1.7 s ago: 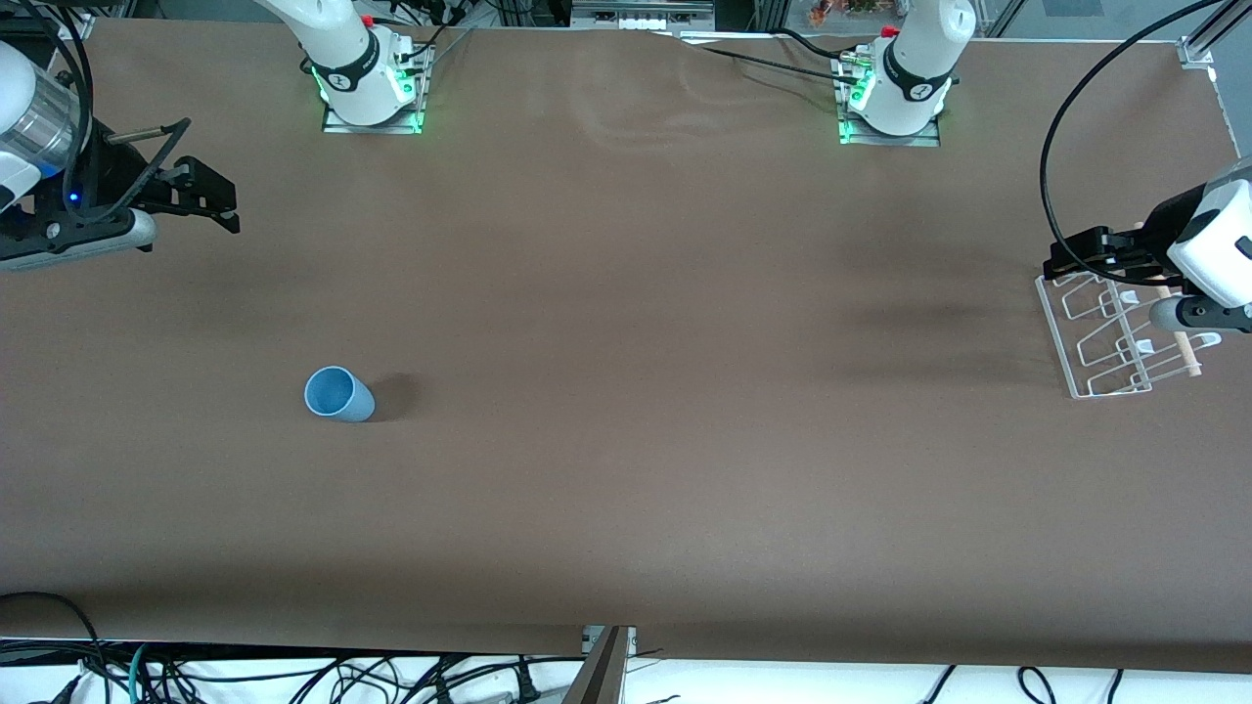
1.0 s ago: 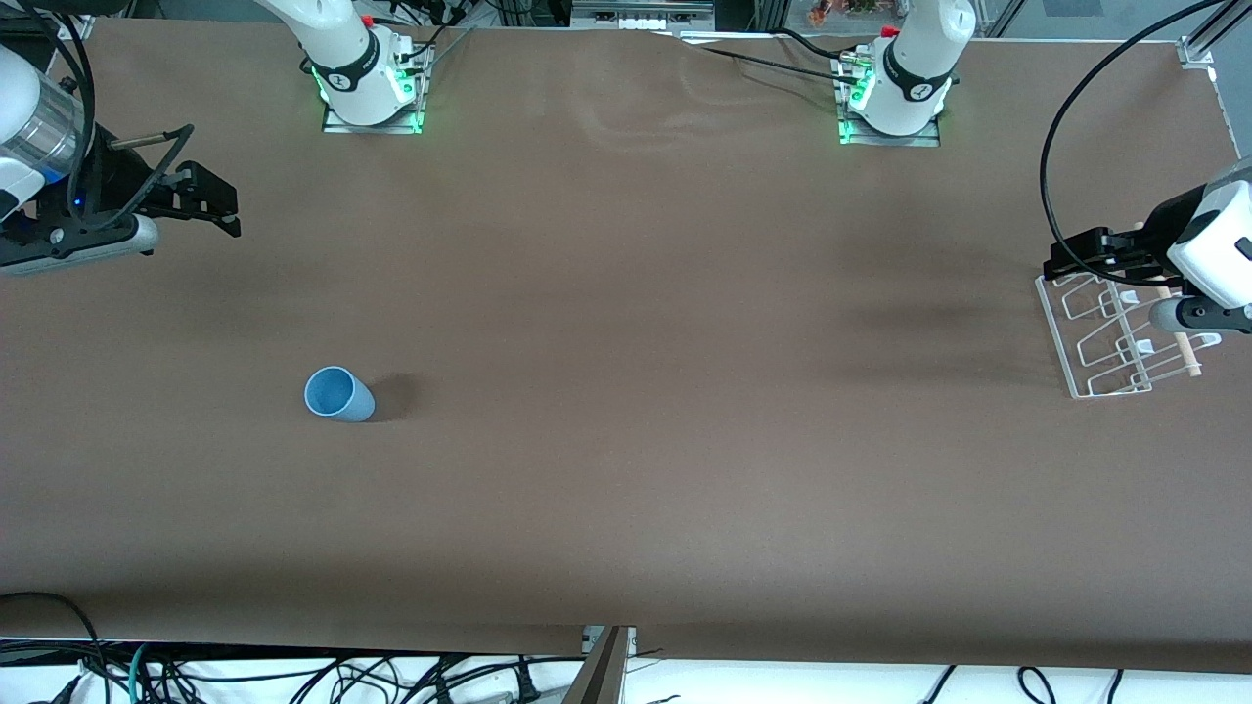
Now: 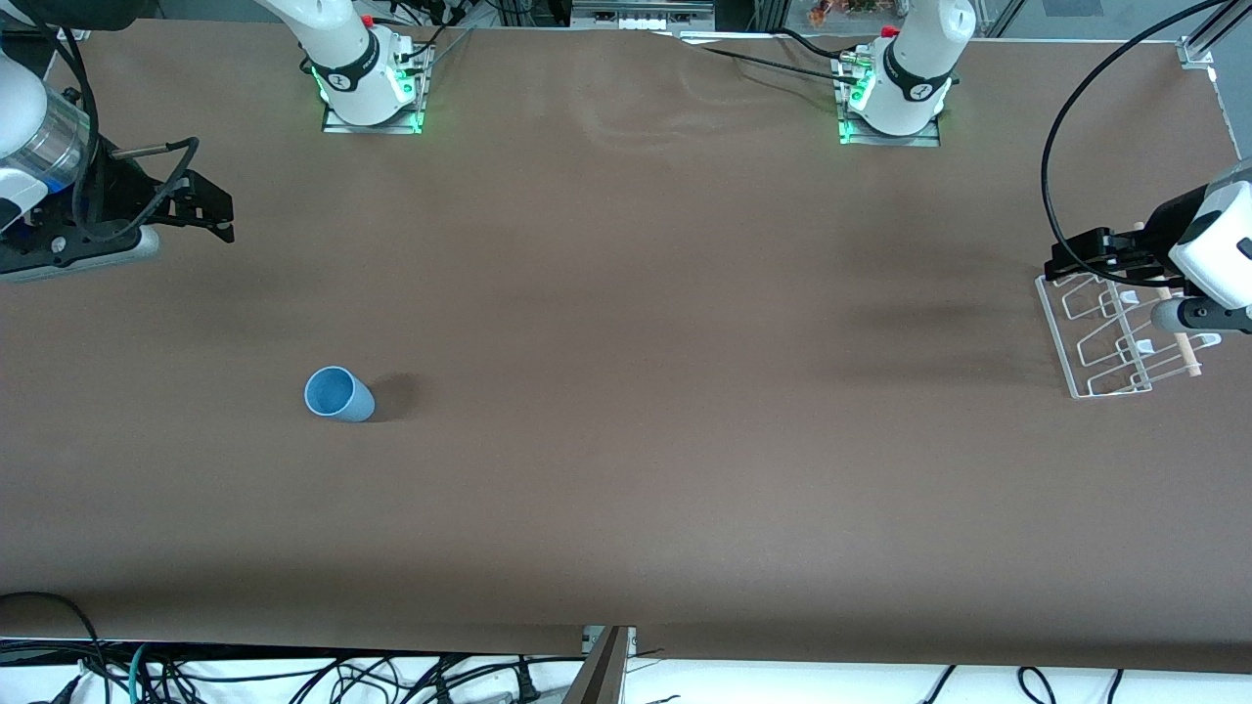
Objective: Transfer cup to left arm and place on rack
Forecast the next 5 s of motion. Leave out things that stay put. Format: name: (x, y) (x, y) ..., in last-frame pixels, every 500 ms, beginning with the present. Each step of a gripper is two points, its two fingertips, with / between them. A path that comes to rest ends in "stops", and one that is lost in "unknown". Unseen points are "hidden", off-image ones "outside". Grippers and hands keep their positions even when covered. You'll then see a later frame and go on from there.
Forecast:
blue plastic cup: (340, 395) (340, 395) (340, 395) (340, 395) (340, 395) (340, 395) (341, 395) (361, 390) (455, 363) (601, 327) (713, 313)
robot's left gripper: (1049, 271)/(1123, 273) (1049, 271)/(1124, 273) (1049, 271)/(1124, 273) (1049, 271)/(1124, 273) (1050, 272)/(1125, 274) (1046, 273)/(1120, 275) (1041, 279)/(1115, 280) (1024, 281)/(1095, 285) (965, 273)/(1024, 309) (903, 274)/(936, 338) (853, 280)/(868, 351)
robot's right gripper: (145, 252)/(227, 237) (146, 252)/(228, 237) (147, 253)/(229, 237) (152, 256)/(233, 243) (233, 377)/(299, 364) (276, 408)/(333, 395) (287, 401)/(334, 391) (339, 397)/(347, 395) (403, 374)/(406, 374) (582, 319)/(584, 320) (709, 296)/(710, 298)

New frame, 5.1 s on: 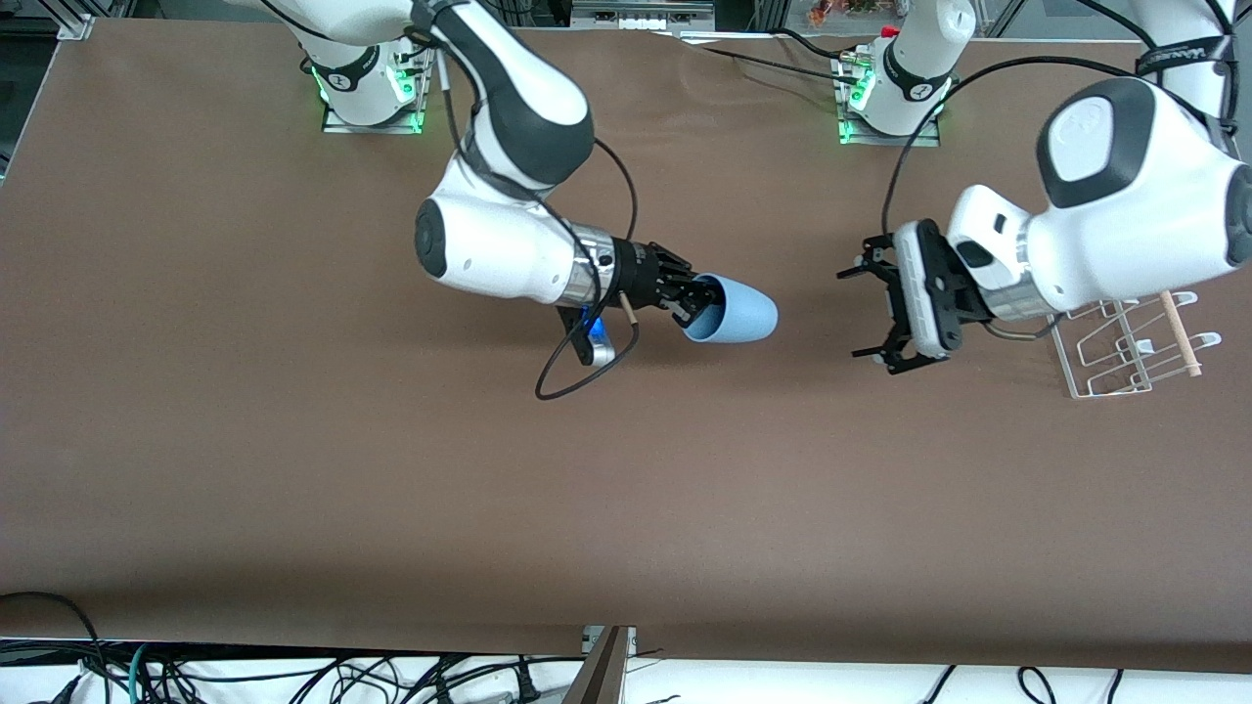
blue plastic cup: (732, 311) (738, 317) (739, 319) (734, 322) (728, 325) (732, 326) (810, 348) (930, 365) (1113, 358) (1201, 339) (1212, 347)
robot's left gripper: (843, 280)/(857, 351) (770, 271)/(777, 340) (749, 291)/(760, 354) (736, 309)/(749, 370) (722, 318)/(732, 365) (720, 318)/(731, 365) (749, 329)/(762, 376) (949, 356)/(968, 403) (1133, 325)/(1157, 370) outside (1249, 306)/outside
robot's right gripper: (719, 293)/(721, 296) (731, 299)/(733, 301) (733, 299)/(734, 302) (731, 303)/(732, 306) (727, 307)/(729, 310) (729, 302)/(735, 312) (630, 291)/(657, 341) (448, 267)/(493, 301) (212, 260)/(281, 256) (175, 277)/(251, 272) (187, 276)/(266, 270)

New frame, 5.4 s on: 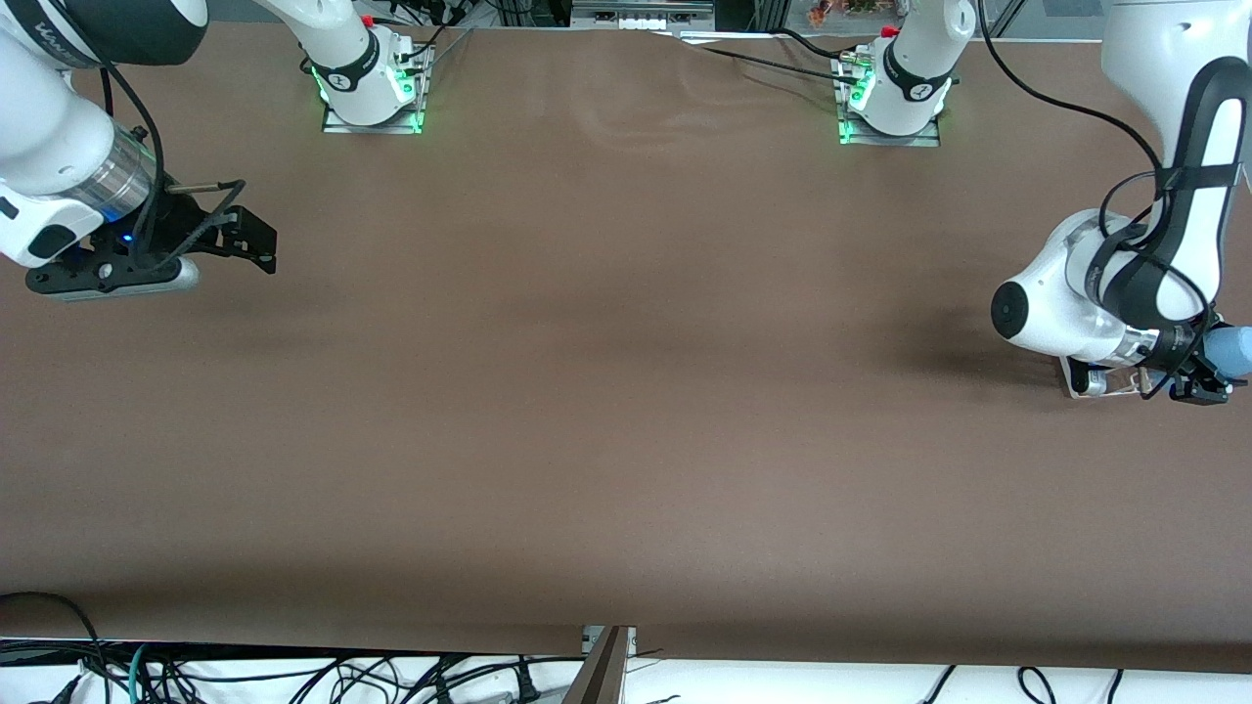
blue plastic cup: (1221, 354) (1213, 360) (1203, 358) (1192, 352) (1204, 345) (1215, 339) (1189, 341) (1166, 346) (1132, 348) (1098, 350) (1101, 356)
robot's left gripper: (1237, 336)/(1244, 383) (1225, 343)/(1229, 389) (1212, 342)/(1216, 387) (1205, 336)/(1208, 382) (1214, 327)/(1217, 373) (1231, 320)/(1230, 368) (1202, 324)/(1201, 370) (1186, 328)/(1187, 380) (1185, 332)/(1223, 388) (1159, 344)/(1235, 389) (1109, 319)/(1198, 338)

